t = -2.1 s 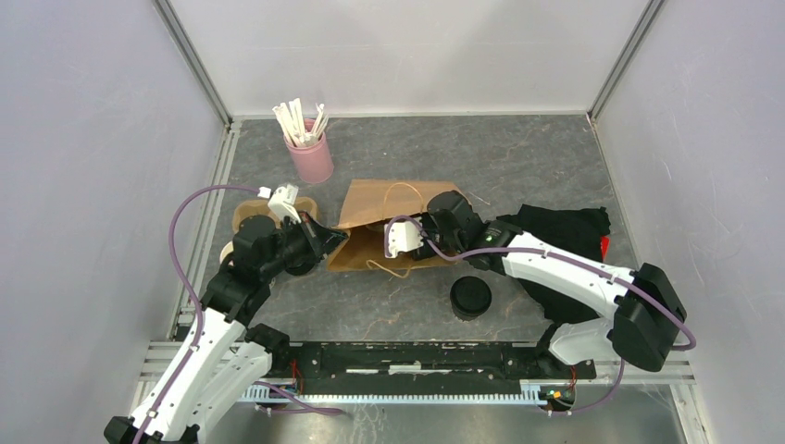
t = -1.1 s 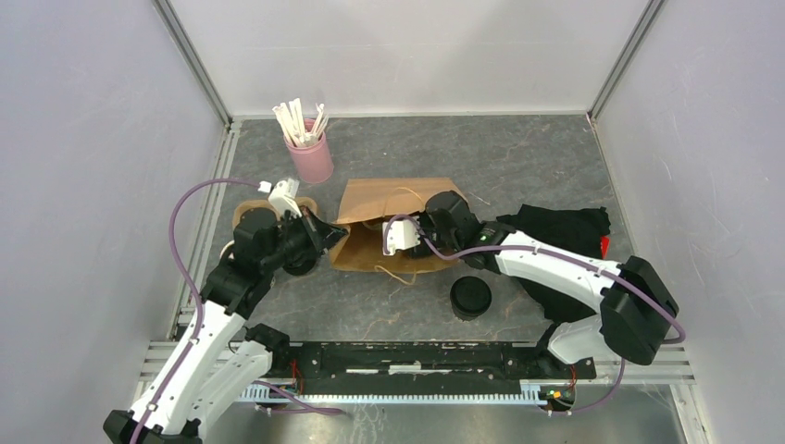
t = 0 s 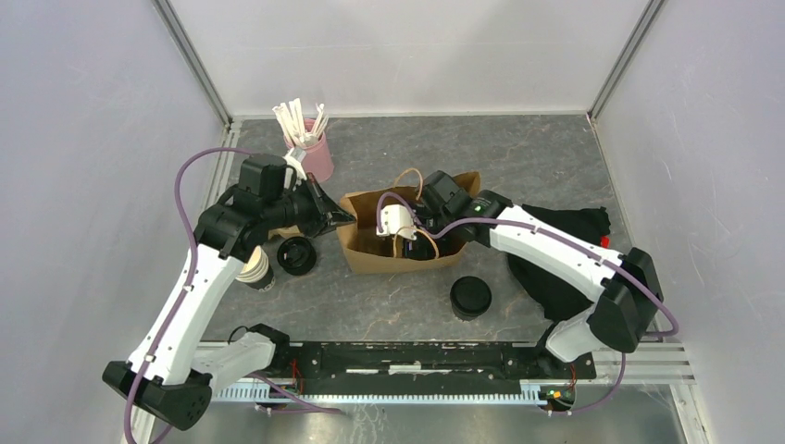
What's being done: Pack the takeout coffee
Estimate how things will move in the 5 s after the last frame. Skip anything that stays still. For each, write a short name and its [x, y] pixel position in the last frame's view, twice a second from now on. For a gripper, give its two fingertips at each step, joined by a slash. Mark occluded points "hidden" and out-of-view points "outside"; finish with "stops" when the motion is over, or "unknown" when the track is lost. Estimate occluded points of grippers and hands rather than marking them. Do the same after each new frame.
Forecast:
brown paper bag: [407, 227] [405, 225] [405, 224] [408, 224] [411, 223] [413, 217] [413, 217] [413, 217] [412, 218] [411, 212] [411, 205]
black lidded coffee cup: [418, 244] [417, 243] [416, 239] [414, 234] [412, 230] hidden hidden hidden hidden hidden hidden
robot's left gripper: [355, 219]/[355, 219] [349, 206]/[354, 202] [340, 204]/[354, 196] [330, 209]/[347, 202] [333, 211]/[349, 204] [332, 210]/[348, 203] [332, 199]/[354, 190] [352, 191]/[367, 184] [354, 207]/[363, 202] [375, 225]/[384, 220] [384, 223]/[398, 216]
robot's right gripper: [422, 256]/[421, 229] [416, 258]/[415, 231] [413, 257]/[413, 230] [419, 255]/[422, 223] [404, 232]/[414, 195] [397, 192]/[418, 154] [478, 190]/[520, 167] [467, 247]/[494, 230] [466, 230]/[489, 219] [462, 206]/[485, 194] [450, 183]/[474, 171]

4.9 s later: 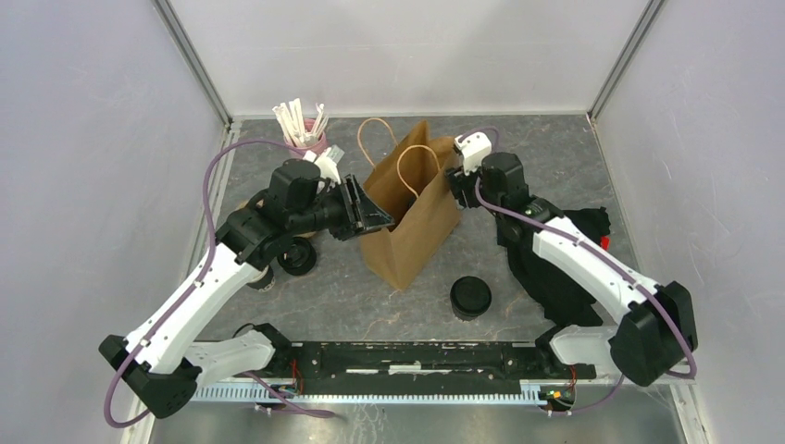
black lidded coffee cup: hidden [420, 209] [420, 209] [422, 208] [419, 206] [410, 210] [404, 212] stops
robot's left gripper: [382, 226]/[393, 220] [364, 236]/[383, 233] [312, 210]/[325, 204] [359, 229]/[367, 225] [390, 242]/[398, 238] [416, 247]/[424, 243] [388, 262]/[403, 255] [364, 260]/[383, 257] [360, 242]/[383, 247] [359, 236]/[383, 243] [357, 237]/[382, 244]
robot's right gripper: [453, 187]/[476, 175] [465, 192]/[496, 178] [470, 223]/[501, 215] [456, 221]/[485, 217] [440, 203]/[467, 200] [415, 192]/[439, 185] [442, 171]/[470, 167] [492, 239]/[525, 232] [458, 297]/[491, 285] stops

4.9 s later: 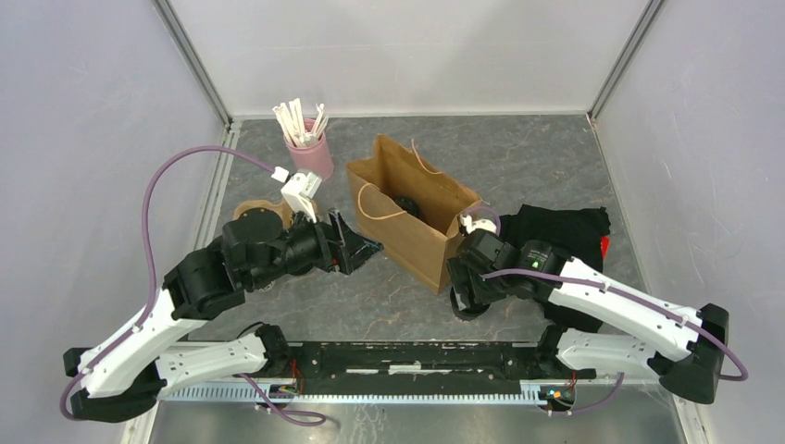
black lidded coffee cup: [470, 298] [470, 298] [470, 298] [470, 298] [483, 288] [502, 259] [519, 222] [520, 194] [466, 182] [408, 188] [402, 198]
robot's left gripper: [357, 236]/[382, 243] [357, 237]/[381, 244] [357, 237]/[382, 244] [355, 237]/[379, 245] [341, 219]/[370, 223] [326, 136]/[359, 131] [359, 151]/[385, 152] [365, 158]/[381, 160] [362, 164]/[362, 164] [356, 175]/[356, 175] [355, 180]/[355, 180]
robot's right gripper: [459, 300]/[492, 290] [458, 301]/[490, 291] [455, 299]/[486, 287] [456, 301]/[486, 290] [472, 293]/[500, 283] [498, 260]/[529, 249] [515, 233]/[548, 218] [523, 213]/[558, 195] [474, 198]/[501, 167] [413, 201]/[434, 169] [405, 206]/[422, 174]

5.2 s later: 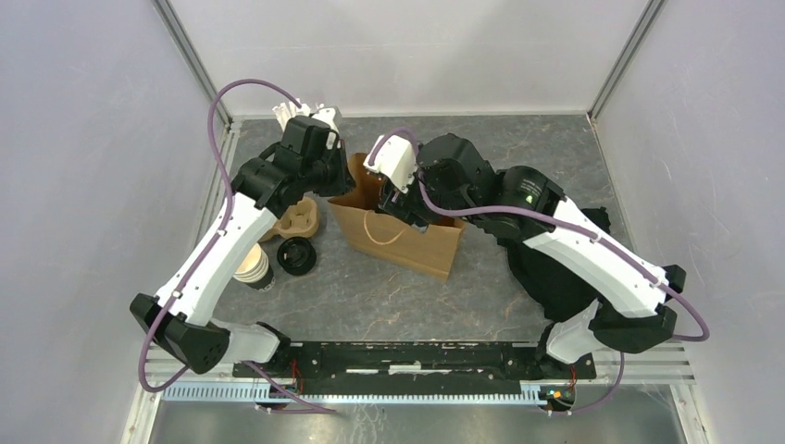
black lidded coffee cup: [399, 202] [393, 215] [386, 217] hidden hidden hidden hidden hidden hidden hidden hidden
robot's left gripper: [354, 183]/[354, 183] [351, 185]/[351, 185] [347, 182]/[347, 182] [343, 187]/[343, 187] [342, 191]/[342, 191] [339, 198]/[339, 198] [339, 204]/[339, 204] [340, 209]/[340, 209] [342, 210]/[342, 210] [342, 213]/[342, 213] [343, 217]/[343, 217]
robot's right gripper: [401, 208]/[418, 176] [399, 213]/[414, 181] [390, 226]/[404, 194] [400, 229]/[415, 198] [383, 237]/[402, 210] [394, 240]/[414, 214] [392, 236]/[406, 207] [403, 242]/[416, 212] [412, 246]/[421, 216] [417, 244]/[425, 215] [423, 237]/[429, 209]

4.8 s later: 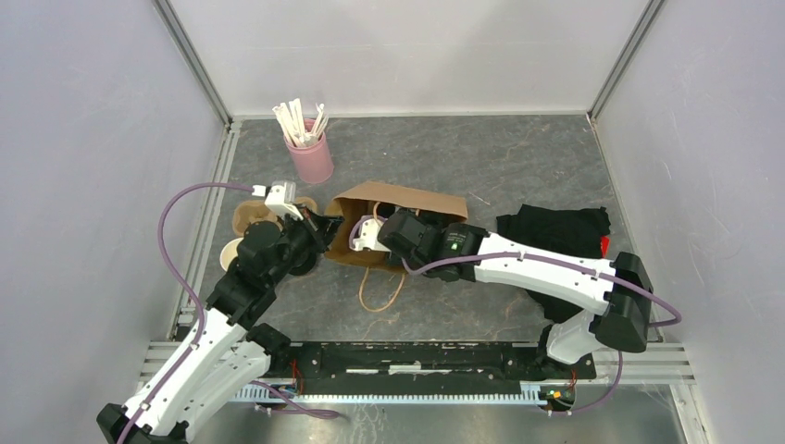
brown paper bag: [396, 227] [400, 225] [402, 224] [404, 225] [406, 225] [407, 225] [407, 224] [411, 226] [413, 228] [404, 226] [398, 229]
black lidded coffee cup: hidden hidden [383, 217] [383, 218] [384, 220] [384, 223] [384, 228] [389, 237] [393, 243] hidden [385, 240]
robot's left gripper: [341, 216]/[341, 216] [346, 219]/[346, 219] [349, 219]/[349, 219] [350, 224]/[350, 224] [354, 227]/[354, 227] [354, 228]/[354, 228] [354, 220]/[354, 220] [362, 215]/[362, 215] [363, 217]/[363, 217] [344, 208]/[358, 200] [312, 199]/[332, 191]
robot's right gripper: [422, 243]/[428, 214] [428, 232]/[430, 203] [432, 236]/[427, 208] [436, 230]/[432, 202] [433, 230]/[430, 202] [433, 226]/[430, 199] [432, 231]/[430, 203] [436, 247]/[436, 218] [431, 259]/[434, 231] [426, 257]/[428, 230] [423, 257]/[426, 230]

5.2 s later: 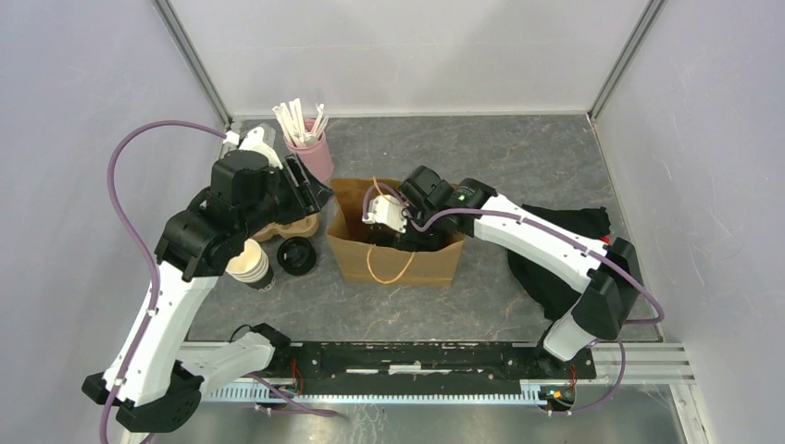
white wrapped straw: [290, 135] [290, 135] [290, 135] hidden [290, 135] [290, 135] [290, 134] [287, 129] [269, 125] [309, 193] [336, 199]
robot's left gripper: [311, 199]/[331, 191] [308, 199]/[329, 192] [303, 162]/[332, 151] [282, 137]/[301, 127] [289, 138]/[299, 132] [294, 132]/[301, 128] [297, 126]/[297, 126] [279, 112]/[279, 112] [240, 119]/[240, 119] [277, 190]/[277, 190] [307, 180]/[307, 180]
robot's right gripper: [419, 259]/[423, 226] [407, 245]/[418, 207] [404, 215]/[427, 177] [472, 169]/[517, 145] [498, 182]/[544, 160] [496, 186]/[541, 162] [497, 186]/[542, 162] [497, 186]/[543, 163] [503, 178]/[551, 156] [513, 172]/[563, 152] [519, 188]/[567, 172]

